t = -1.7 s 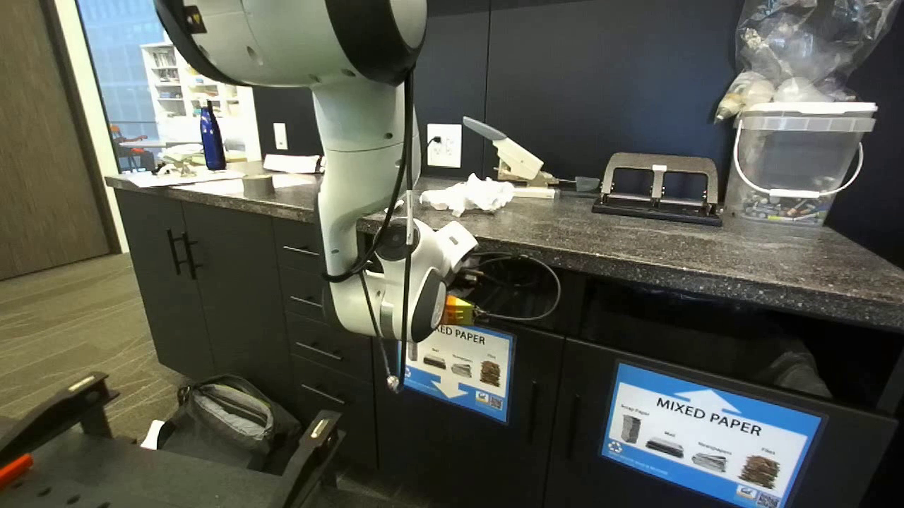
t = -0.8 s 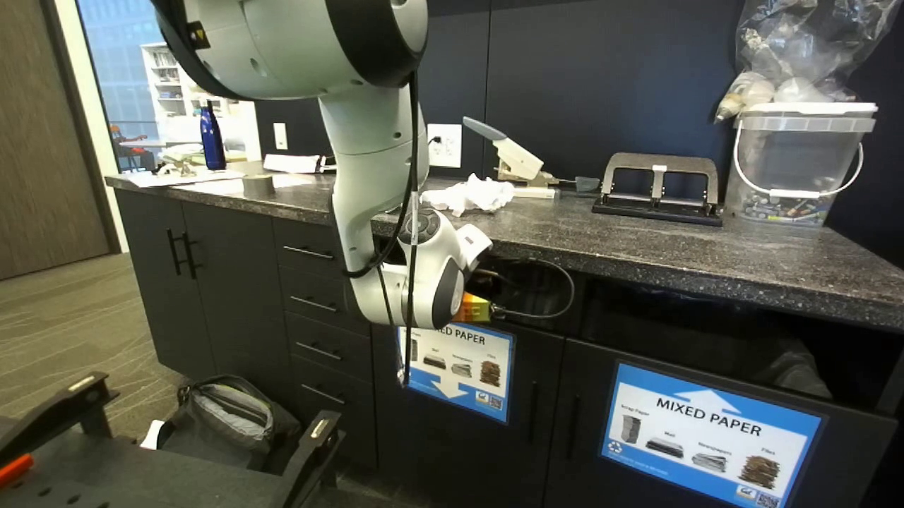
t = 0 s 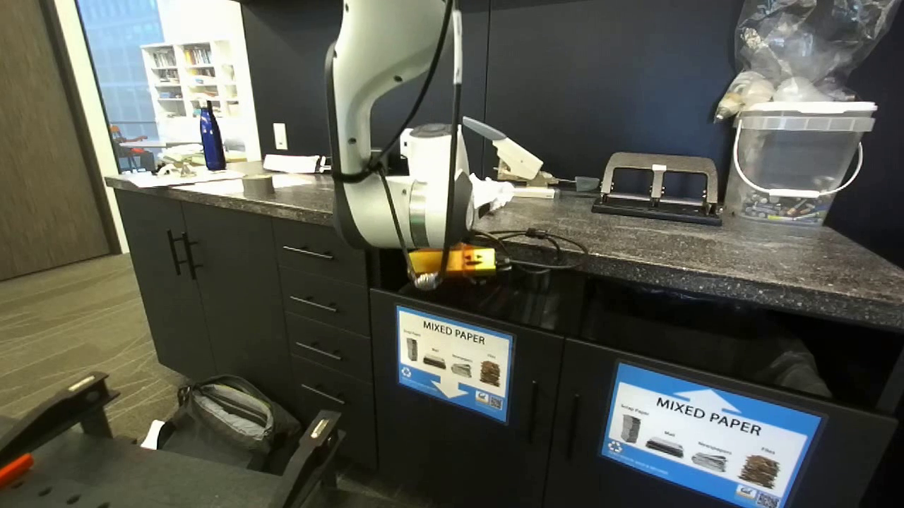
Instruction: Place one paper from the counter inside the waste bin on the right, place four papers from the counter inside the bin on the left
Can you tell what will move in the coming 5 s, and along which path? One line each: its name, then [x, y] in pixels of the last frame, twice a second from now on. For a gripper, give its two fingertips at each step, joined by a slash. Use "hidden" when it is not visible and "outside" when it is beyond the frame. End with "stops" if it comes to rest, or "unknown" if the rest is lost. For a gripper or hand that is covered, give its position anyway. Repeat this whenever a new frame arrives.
crumpled white paper: [480, 195] [480, 195] [480, 195] [480, 195] [480, 195] [483, 198] [484, 200] [483, 207] [481, 214] [471, 226] [434, 282]
gripper: [476, 289]/[434, 291] [465, 213]/[420, 214] [472, 168]/[430, 170] [493, 173]/[454, 176] [507, 185]/[471, 188] [514, 198]/[479, 201] [507, 205]/[491, 206] [504, 213]/[498, 214] [503, 220]/[498, 221] [494, 229]/[488, 229] [451, 291]/[444, 291]

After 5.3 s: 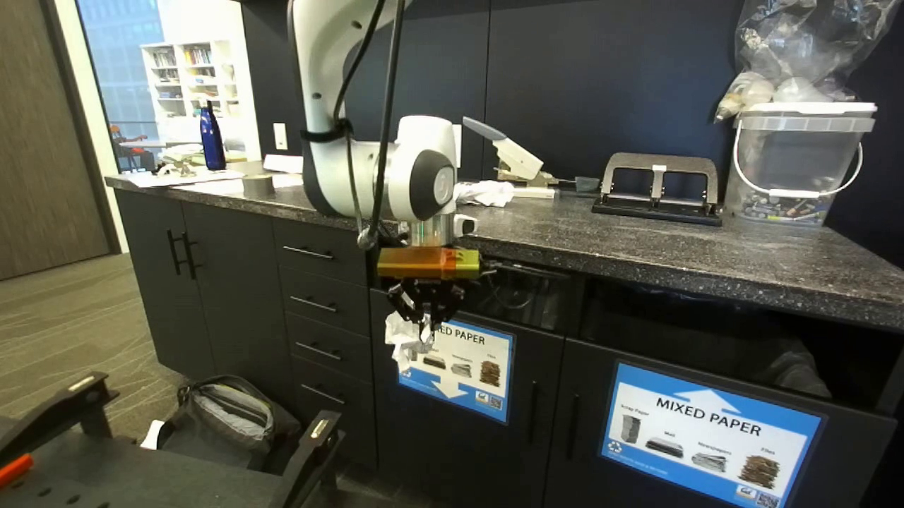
crumpled white paper: [408, 340] [417, 357] [434, 318] [446, 296] [455, 292] [461, 293] hidden hidden hidden hidden hidden
gripper: [431, 338]/[424, 338] [438, 344]/[432, 345] [440, 315]/[434, 316] [456, 277]/[451, 278] [471, 280]/[466, 281] [475, 280]/[470, 280] [479, 275]/[470, 275] [488, 274]/[460, 275] [482, 282]/[448, 285] [468, 291]/[431, 297] [449, 264]/[408, 269]

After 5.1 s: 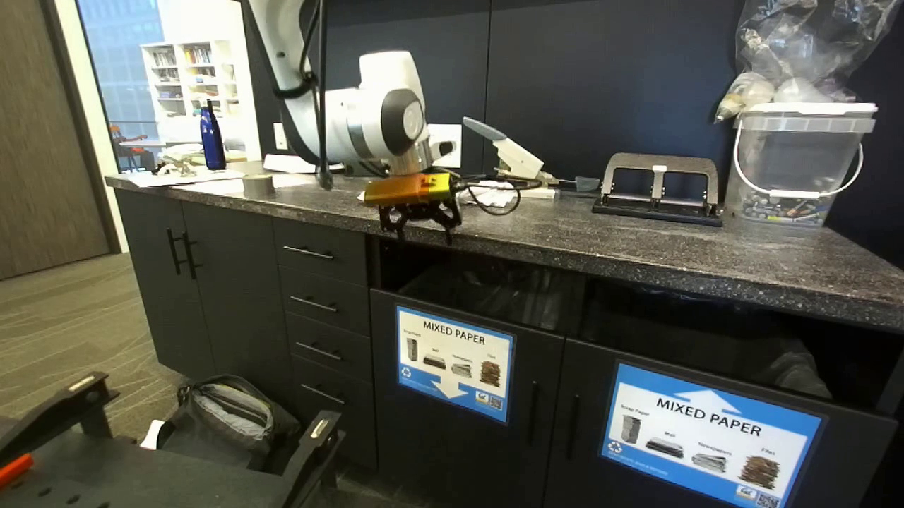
gripper: [448, 243]/[406, 248] [441, 161]/[401, 162] [460, 186]/[427, 183] [464, 196]/[434, 191] [456, 199]/[428, 192] [455, 210]/[432, 205] [453, 206]/[446, 205] [452, 206]/[450, 206] [455, 208]/[451, 208] [456, 214]/[452, 214] [452, 221]/[448, 222]

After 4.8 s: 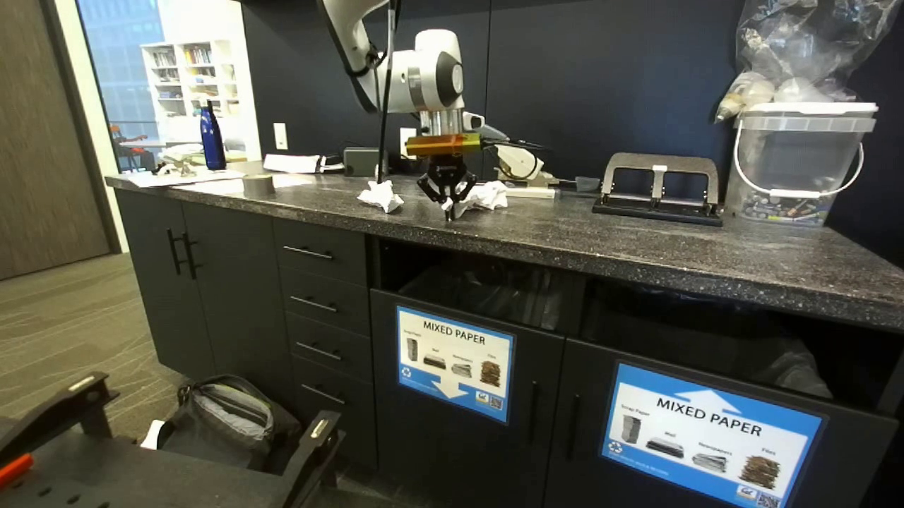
long crumpled white paper: [473, 199] [463, 211] [422, 286] [415, 376] [429, 380] [445, 367] [458, 346] [465, 321] [469, 304] [471, 291] [473, 285]
gripper: [454, 218]/[450, 218] [450, 233]/[445, 233] [423, 311]/[418, 310] [411, 412]/[405, 412] [432, 402]/[427, 403] [461, 378]/[456, 380] [463, 364]/[458, 365] [469, 345]/[465, 346] [472, 322]/[469, 323] [474, 304]/[470, 305] [477, 300]/[474, 300]

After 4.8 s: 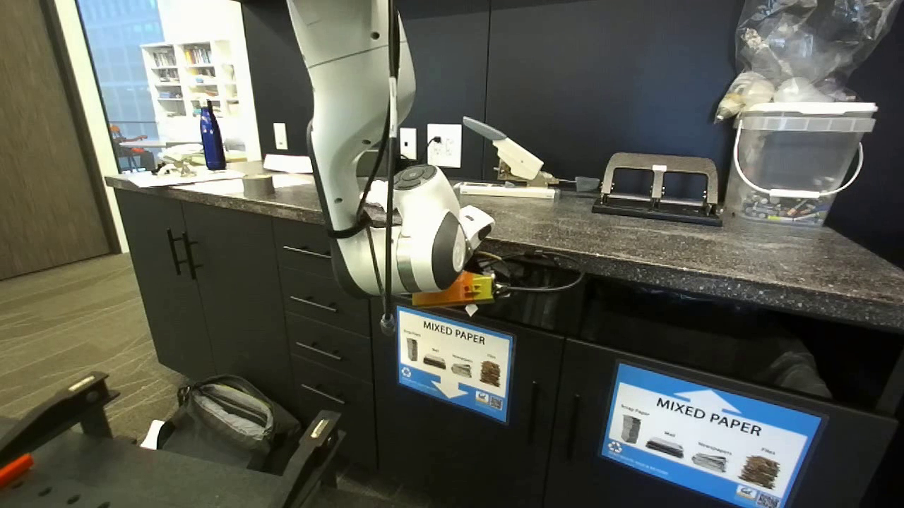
gripper: [475, 302]/[472, 303] [477, 298]/[473, 298] [475, 293]/[472, 293] [486, 290]/[464, 293] [472, 294]/[435, 299] [464, 279]/[422, 282] [432, 222]/[388, 224] [408, 182]/[366, 184] [407, 191]/[367, 193] [408, 199]/[371, 200] [411, 202]/[376, 205]

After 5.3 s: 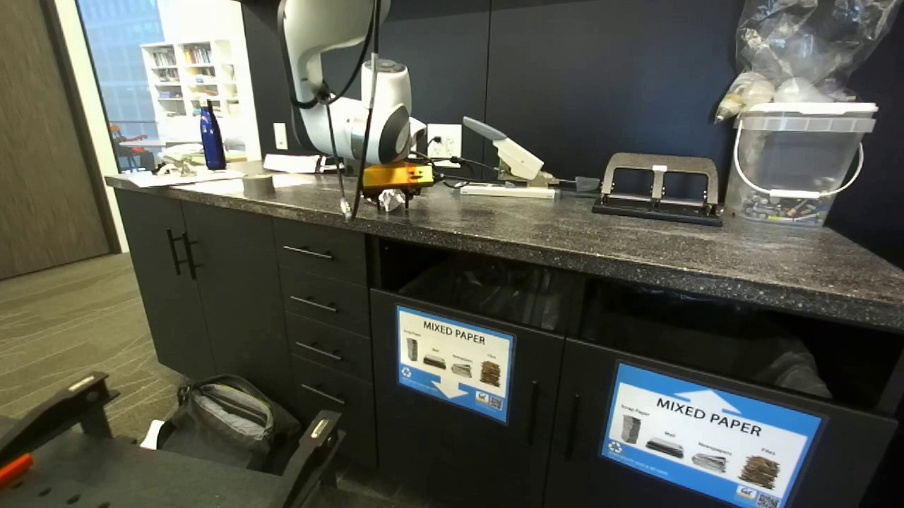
small crumpled white paper: [384, 198] [382, 196] [384, 202] [402, 227] [421, 297] [434, 326] [444, 314] [450, 293] [450, 285] stops
gripper: [405, 204]/[380, 206] [397, 206]/[390, 207] [400, 212]/[395, 212] [419, 225]/[414, 226] [437, 320]/[432, 320] [443, 342]/[438, 342] [451, 326]/[446, 326] [447, 318]/[443, 318] [450, 305]/[446, 305] [451, 300]/[448, 300] [448, 295]/[444, 295]

